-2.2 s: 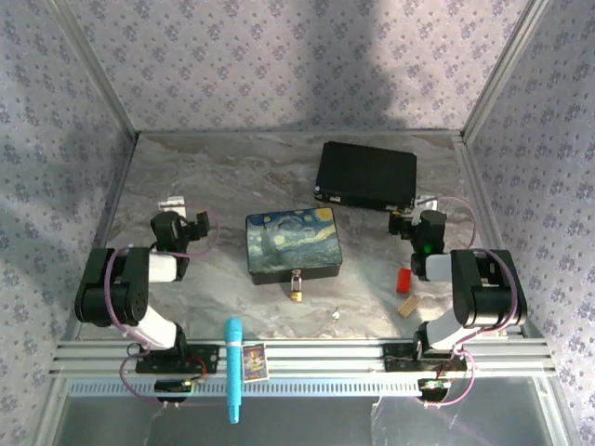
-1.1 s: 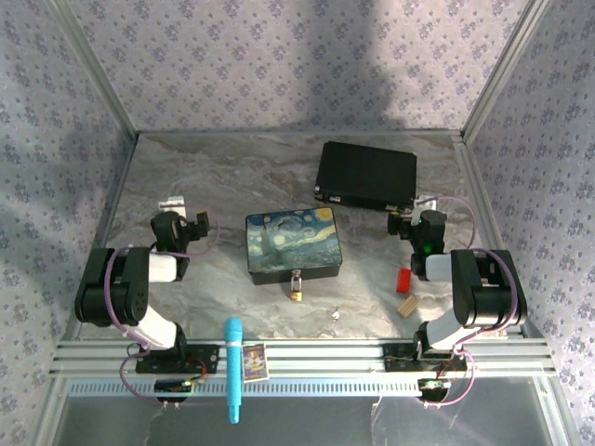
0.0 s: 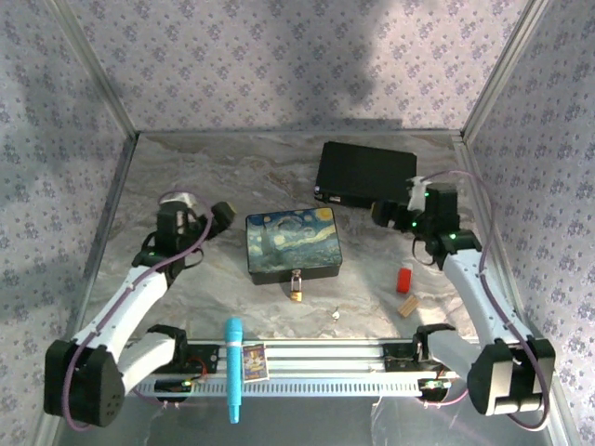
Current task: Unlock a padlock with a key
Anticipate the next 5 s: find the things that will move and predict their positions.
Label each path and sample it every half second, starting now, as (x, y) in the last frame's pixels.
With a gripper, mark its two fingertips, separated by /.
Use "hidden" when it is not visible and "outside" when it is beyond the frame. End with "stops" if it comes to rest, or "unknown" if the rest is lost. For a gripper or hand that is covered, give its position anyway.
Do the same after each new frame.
small silver key: (336, 314) (336, 314) hidden hidden hidden hidden (317, 280) (311, 270) (305, 260) (302, 250) (303, 248)
robot's left gripper: (203, 225)/(224, 205) (246, 263)/(269, 251) (258, 273)/(281, 264) (261, 272)/(284, 262) (261, 273)/(284, 263) (296, 259)/(309, 254) (308, 260)/(317, 257) (311, 256)/(313, 255) (305, 242)/(305, 242) (303, 233)/(303, 233) (302, 233)/(302, 233)
robot's right gripper: (377, 207)/(404, 211) (335, 292)/(357, 290) (325, 311)/(341, 308) (328, 315)/(339, 314) (336, 312)/(336, 312) (333, 295)/(333, 295) (317, 276)/(317, 276) (313, 266)/(313, 266) (312, 251)/(320, 248) (306, 245)/(309, 243) (306, 247)/(306, 247)

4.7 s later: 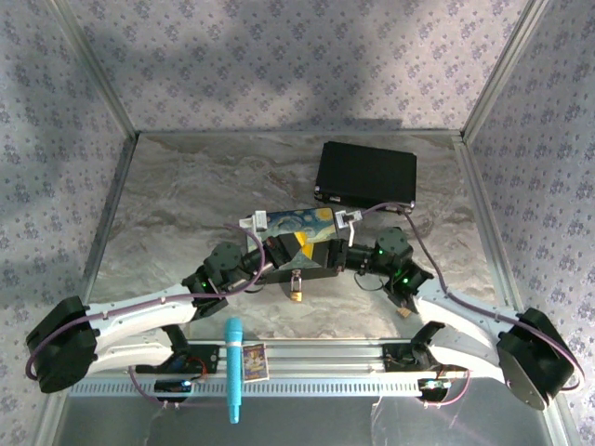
Starry Night tin box: (294, 245) (294, 245) (294, 245) (294, 245) (293, 245) (289, 242) (285, 237) (277, 237) stops
brass padlock: (296, 291) (296, 291) (296, 291) (296, 291) hidden hidden hidden hidden (282, 275) stops
small silver key: (301, 246) (305, 249) (311, 252) (324, 263) (328, 272) (328, 280) (323, 295) (304, 291) (299, 287) (295, 284) (296, 282)
robot's left gripper: (303, 232)/(303, 232) (302, 233)/(302, 233) (279, 244)/(293, 231) (285, 279)/(300, 278) (289, 285)/(302, 284) (297, 285)/(300, 285) (295, 272)/(297, 271) (287, 273)/(288, 271) (282, 270)/(283, 268) (285, 267)/(285, 264) (285, 266)/(286, 263)
robot's right gripper: (303, 246)/(304, 246) (307, 248)/(307, 248) (314, 252)/(314, 252) (328, 264)/(328, 264) (333, 274)/(333, 274) (334, 279)/(334, 279) (324, 298)/(324, 298) (306, 291)/(306, 291) (300, 289)/(300, 289) (297, 286)/(297, 286) (298, 284)/(298, 284)

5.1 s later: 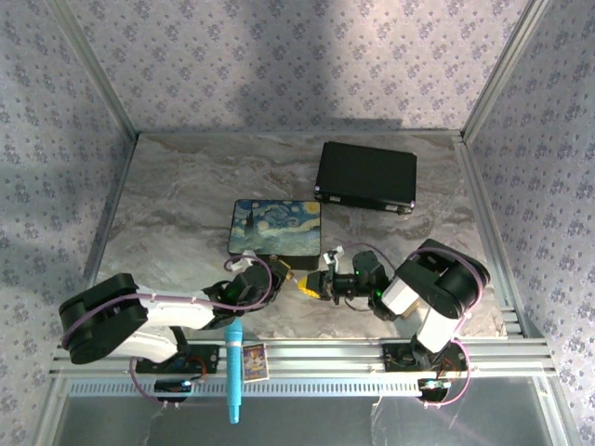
Starry Night tin box: (275, 235) (275, 234) (274, 233) (277, 231) (282, 229) (289, 230) (296, 234) stops
brass padlock: (284, 272) (283, 271) (283, 271) (286, 269) (293, 267) (298, 269) (302, 274) (299, 278) hidden hidden hidden
small silver key: (297, 282) (295, 280) (294, 279) (296, 276) (301, 273) (307, 276) (311, 281) (307, 284) (302, 287) hidden hidden
robot's left gripper: (286, 266)/(286, 263) (285, 266)/(285, 263) (284, 266)/(285, 263) (288, 263)/(288, 260) (297, 261)/(297, 259) (303, 263)/(303, 260) (307, 271)/(308, 269) (299, 274)/(300, 271) (298, 275)/(298, 273) stops
robot's right gripper: (298, 284)/(298, 284) (297, 283)/(297, 283) (295, 283)/(295, 283) (298, 279)/(299, 279) (302, 273)/(302, 273) (307, 272)/(311, 278) (321, 281)/(338, 279) (319, 277)/(335, 264) (304, 295)/(313, 280) (302, 288)/(305, 281) (300, 285)/(301, 284)

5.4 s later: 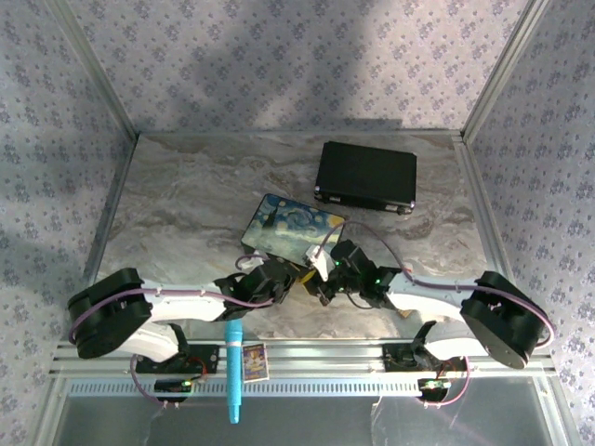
Starry Night tin box: (293, 236) (286, 237) (282, 238) (281, 239) (274, 237) (272, 235) (271, 235) (271, 235) (269, 237) (261, 242) (260, 238)
robot's left gripper: (295, 271)/(296, 269) (294, 271)/(295, 268) (292, 273)/(293, 271) (289, 276)/(290, 274) (276, 279)/(278, 277) (265, 276)/(270, 273) (263, 276)/(270, 273) (265, 276)/(270, 274) (266, 276)/(271, 275) (257, 287)/(260, 286) (256, 282)/(262, 281)
robot's right gripper: (303, 281)/(303, 280) (303, 280)/(306, 277) (308, 282)/(317, 275) (322, 250)/(347, 245) (307, 237)/(328, 235) (303, 238)/(323, 237) (302, 238)/(323, 237) (303, 237)/(324, 235) (303, 234)/(323, 233) (294, 236)/(314, 234) (294, 231)/(314, 230)

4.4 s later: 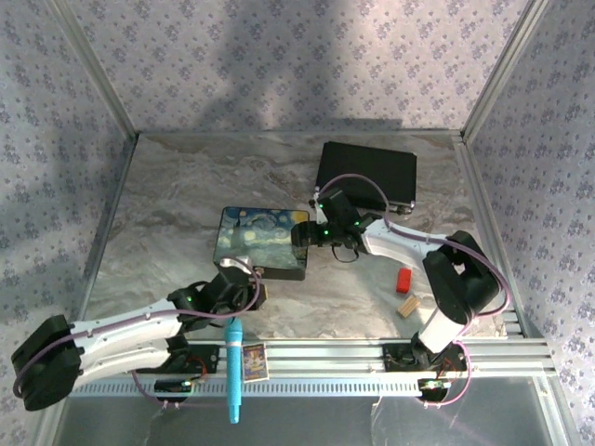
robot's left gripper: (260, 287)/(263, 286) (256, 282)/(261, 281) (258, 286)/(266, 285) (260, 286)/(264, 286) (258, 287)/(267, 287) (261, 287)/(264, 288) (265, 289)/(271, 290) (261, 288)/(265, 289) (258, 285)/(274, 288) (236, 261)/(272, 258) (204, 254)/(237, 242)
robot's right gripper: (296, 236)/(316, 235) (294, 232)/(314, 231) (294, 230)/(314, 229) (293, 227)/(314, 227) (293, 227)/(314, 226) (292, 226)/(313, 226) (292, 226)/(312, 226) (290, 225)/(310, 225) (289, 225)/(309, 225) (300, 226)/(327, 225) (295, 254)/(320, 246)

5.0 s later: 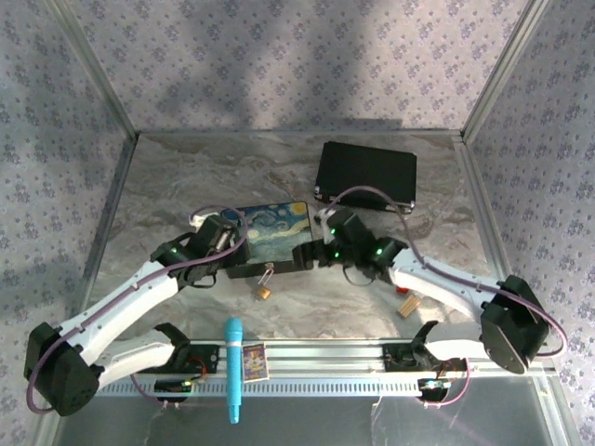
Starry Night tin box: (267, 240) (267, 240) (267, 240) (267, 240) (271, 238) (274, 236) (275, 234) (275, 232) (275, 229) (274, 229) (268, 232)
robot's left gripper: (204, 254)/(237, 242) (208, 246)/(238, 233) (208, 246)/(238, 233) (205, 245)/(236, 232) (238, 230)/(270, 245) (251, 241)/(268, 256) (256, 239)/(272, 255) (256, 240)/(272, 256) (255, 243)/(268, 260) (256, 243)/(268, 260) (257, 249)/(272, 265)
robot's right gripper: (295, 252)/(321, 245) (264, 288)/(281, 280) (258, 288)/(271, 282) (262, 288)/(266, 286) (271, 285)/(273, 285) (275, 284)/(276, 283) (278, 279)/(279, 279) (276, 276)/(277, 277) (280, 270)/(281, 270) (281, 269)/(282, 270) (285, 264)/(286, 264)

